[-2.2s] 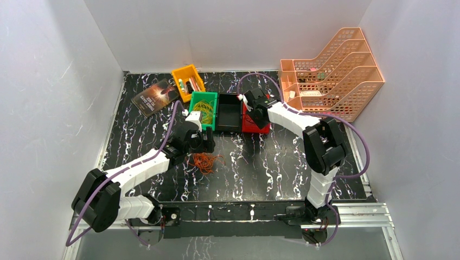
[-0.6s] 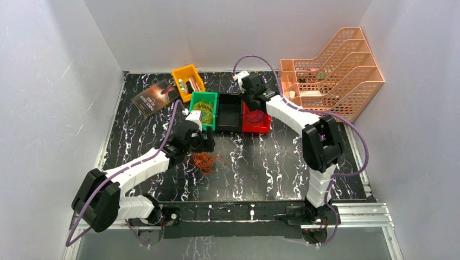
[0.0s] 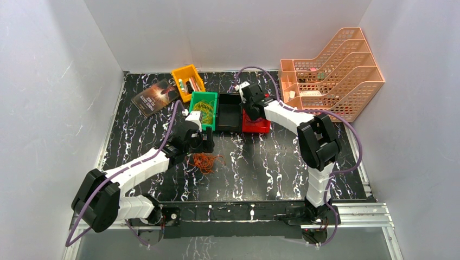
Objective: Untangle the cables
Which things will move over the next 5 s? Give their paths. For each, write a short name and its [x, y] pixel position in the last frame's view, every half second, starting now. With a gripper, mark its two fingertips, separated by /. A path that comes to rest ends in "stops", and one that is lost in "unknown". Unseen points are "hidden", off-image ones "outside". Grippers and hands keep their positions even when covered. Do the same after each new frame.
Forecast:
orange cable: [205, 162] [205, 162] [205, 162] [205, 162] [205, 162] [205, 162] [206, 160] [219, 152] [225, 139] [226, 138] [226, 134]
orange cable: [204, 163] [204, 163] [204, 163] [204, 163] [204, 163] [205, 162] [206, 161] [219, 154] [225, 143] [225, 151] [225, 155]
orange cable: [204, 164] [204, 164] [204, 164] [204, 164] [204, 164] [205, 163] [206, 162] [218, 157] [225, 145] [224, 157] [224, 159]
robot's left gripper: [197, 143]/[213, 144] [192, 140]/[210, 141] [187, 137]/[206, 138] [186, 148]/[204, 148] [184, 148]/[202, 147] [178, 148]/[197, 146] [178, 147]/[197, 145] [192, 129]/[211, 136] [210, 132]/[223, 147] [225, 126]/[235, 144] [234, 142]/[236, 145]
robot's right gripper: [254, 115]/[254, 115] [255, 114]/[259, 111] [256, 106]/[266, 101] [238, 137]/[245, 133] [216, 160]/[220, 151] [215, 159]/[216, 155] [217, 155]/[217, 155] [226, 137]/[226, 137] [225, 125]/[225, 125] [221, 125]/[221, 125] [219, 119]/[219, 119]

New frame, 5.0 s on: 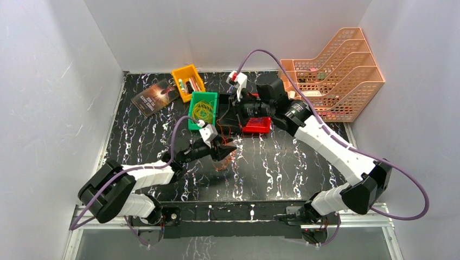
orange cable: [226, 134] [228, 124] [233, 110] [232, 99] [225, 102] [236, 104] [234, 107] [231, 109] stops
orange cable: [225, 154] [224, 161] [224, 167] stops
robot's left gripper: [233, 140]/[237, 146] [232, 149]/[233, 150] [227, 154]/[229, 156] [206, 144]/[221, 150] [190, 152]/[210, 150] [188, 150]/[208, 149] [189, 149]/[209, 148] [188, 150]/[208, 149] [187, 148]/[208, 148] [187, 148]/[208, 148] [190, 141]/[211, 144]
robot's right gripper: [219, 121]/[219, 121] [227, 105]/[227, 105] [246, 79]/[246, 79] [241, 75]/[241, 75] [227, 78]/[227, 78] [245, 88]/[245, 88] [238, 95]/[238, 95] [229, 106]/[229, 106] [228, 106]/[230, 105] [230, 95]/[238, 92] [239, 116]/[247, 115]

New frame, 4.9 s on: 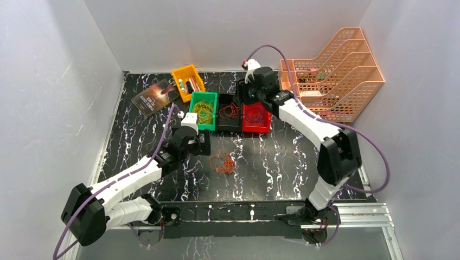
orange cable: [226, 166] [226, 166] [227, 166] [227, 165] [228, 162] [228, 151] [227, 144] [226, 143] [229, 142] [228, 137] [227, 130]
orange cable: [224, 163] [224, 163] [224, 163] [224, 163] [224, 163] [226, 159] [226, 155] stops
robot's left gripper: [189, 142]/[210, 143] [192, 139]/[213, 142] [193, 139]/[214, 142] [193, 138]/[214, 141] [197, 135]/[216, 140] [204, 135]/[219, 145] [213, 126]/[227, 140] [223, 122]/[232, 131] [230, 132]/[233, 136] [225, 146]/[231, 152] [223, 148]/[223, 149]
robot's right gripper: [234, 99]/[242, 96] [233, 146]/[243, 144] [228, 150]/[238, 148] [223, 152]/[227, 151] [227, 144]/[227, 144] [224, 128]/[224, 128] [220, 120]/[220, 120] [218, 121]/[218, 121] [221, 114]/[221, 114] [228, 101]/[228, 101] [228, 102]/[228, 102]

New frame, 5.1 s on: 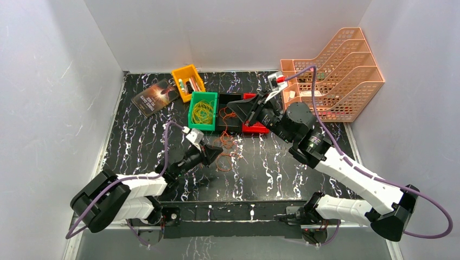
orange cable: [227, 129] [235, 124] [239, 132] [250, 124] [276, 99] [248, 111] [237, 111] [231, 109] [230, 111] stops
robot's left gripper: [223, 148]/[223, 149] [217, 147]/[217, 148] [211, 149]/[220, 152] [204, 143]/[219, 148] [198, 148]/[214, 150] [199, 147]/[216, 146] [198, 151]/[216, 149] stops
robot's right gripper: [229, 102]/[229, 102] [258, 77]/[258, 77] [265, 73]/[265, 73] [254, 72]/[254, 72] [281, 49]/[281, 49] [249, 51]/[249, 51] [234, 49]/[234, 49] [227, 58]/[227, 58] [224, 87]/[224, 87] [224, 105]/[224, 105] [224, 111]/[227, 109]

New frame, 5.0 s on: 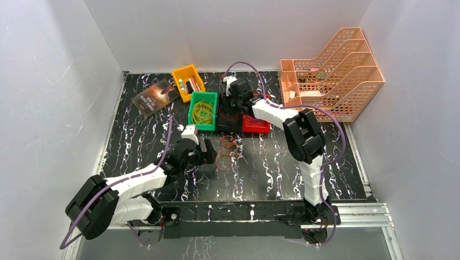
orange cable: [226, 153] [226, 153] [226, 153] [226, 153] [226, 153] [227, 150] [228, 143] [226, 134] [225, 129] [228, 126] [234, 122]
robot's left gripper: [198, 153]/[216, 153] [198, 154]/[217, 153] [196, 148]/[215, 149] [194, 147]/[214, 149] [195, 146]/[215, 148] [195, 141]/[214, 144] [193, 125]/[213, 134] [214, 122]/[228, 141] [231, 128]/[238, 141] [231, 143]/[231, 143] [229, 146]/[230, 147]
robot's right gripper: [224, 111]/[227, 110] [222, 100]/[228, 97] [232, 109]/[238, 107] [238, 149]/[245, 149] [235, 148]/[240, 149] [232, 152]/[232, 152] [233, 132]/[233, 132] [231, 125]/[231, 125] [224, 126]/[224, 126] [232, 110]/[232, 110] [242, 94]/[242, 94]

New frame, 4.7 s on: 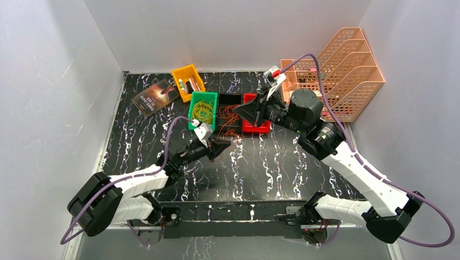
orange cable: [229, 125] [236, 121] [238, 114] [238, 104] [228, 101] [227, 99] [227, 103] [228, 108] [227, 115] stops
robot's left gripper: [230, 142]/[231, 143] [228, 147]/[229, 149] [222, 143]/[232, 154] [203, 148]/[220, 152] [198, 153]/[216, 153] stops
robot's right gripper: [234, 107]/[234, 107] [248, 89]/[248, 89] [253, 82]/[253, 82] [244, 75]/[244, 75] [230, 75]/[230, 75] [232, 72]/[232, 72] [229, 79]/[229, 79] [236, 91]/[236, 91] [233, 104]/[233, 104] [242, 98]/[242, 98] [229, 103]/[229, 103]

